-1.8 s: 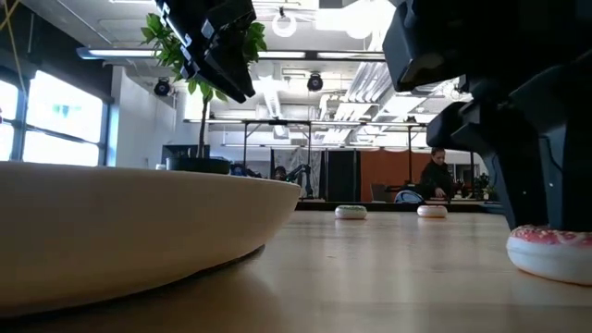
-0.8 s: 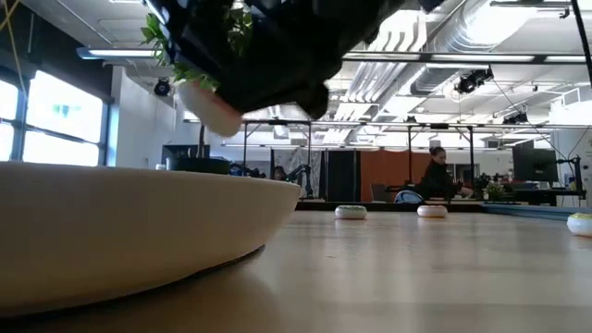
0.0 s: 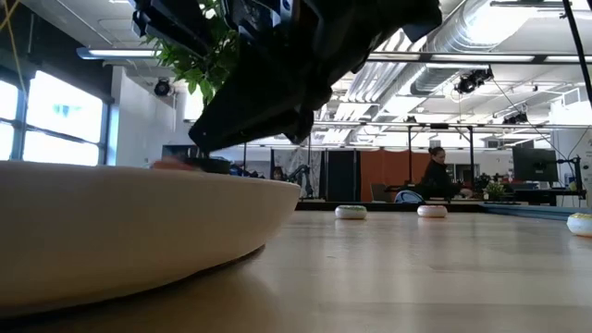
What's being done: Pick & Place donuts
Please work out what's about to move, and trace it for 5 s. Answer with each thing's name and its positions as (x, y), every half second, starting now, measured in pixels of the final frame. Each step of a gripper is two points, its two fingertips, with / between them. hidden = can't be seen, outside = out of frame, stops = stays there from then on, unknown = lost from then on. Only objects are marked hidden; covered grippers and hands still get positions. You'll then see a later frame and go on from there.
green-frosted donut: (351, 212) (351, 212) (351, 212) (343, 207) (306, 183) (273, 130) hidden hidden hidden hidden hidden
robot's right gripper: (199, 134)/(204, 141) (265, 104)/(267, 114) (335, 163)/(337, 160) (341, 210)/(346, 209) (327, 205)/(327, 205) (249, 71)/(249, 71) (188, 155)/(188, 156) (164, 159)/(171, 171) (340, 93)/(334, 111) outside outside

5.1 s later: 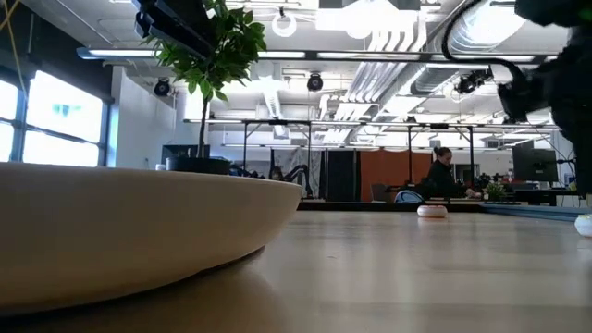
yellow-frosted donut: (589, 226) (590, 225) (457, 150) (337, 92) (271, 104) (205, 117) (204, 129) (242, 183) stops
robot's left gripper: (212, 54)/(220, 45) (211, 55)/(219, 46) (211, 55)/(219, 46) (218, 62)/(223, 49) (212, 86)/(205, 61) (201, 112)/(195, 90) (196, 119)/(186, 90) (191, 122)/(179, 93) (208, 123)/(202, 99) (218, 122)/(216, 102) (218, 122)/(216, 102)
robot's right gripper: (589, 192)/(590, 194) outside (533, 210)/(533, 210) (324, 119)/(324, 119) (211, 133)/(213, 137) (204, 115)/(207, 124) (213, 119)/(221, 140) (233, 116)/(239, 139) (363, 128)/(365, 124) (422, 181)/(426, 176) (424, 208)/(429, 205)

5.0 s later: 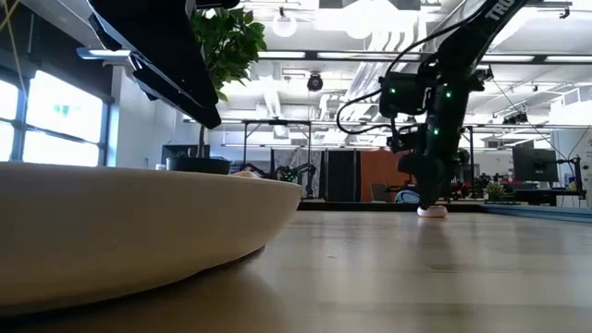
red-frosted donut: (432, 211) (392, 195) (332, 124) (218, 1) (73, 94) hidden hidden hidden hidden hidden hidden
robot's left gripper: (218, 122)/(216, 102) (218, 122)/(215, 102) (226, 69)/(226, 47) (229, 28)/(231, 6) (227, 28)/(227, 6) (227, 29)/(226, 8) (191, 19)/(189, 2) (152, 17)/(149, 6) (131, 45)/(126, 30) (146, 68)/(139, 58) (147, 72)/(140, 61)
robot's right gripper: (424, 208)/(429, 205) (423, 209)/(424, 208) (321, 109)/(321, 109) outside (97, 39)/(100, 50) (134, 34)/(143, 78) outside (464, 41)/(457, 52) (488, 43)/(477, 54) (490, 23)/(477, 33) (496, 13)/(479, 22)

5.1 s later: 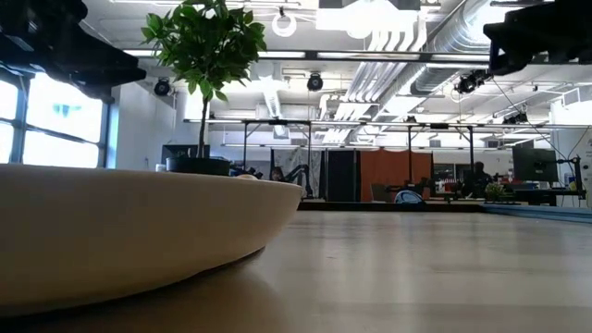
robot's left gripper: (146, 72)/(139, 61) (147, 87)/(141, 78) (144, 101)/(136, 95) stops
robot's right gripper: (502, 17)/(484, 27) (499, 39)/(482, 48) (499, 56)/(482, 65) (493, 70)/(478, 77) stops

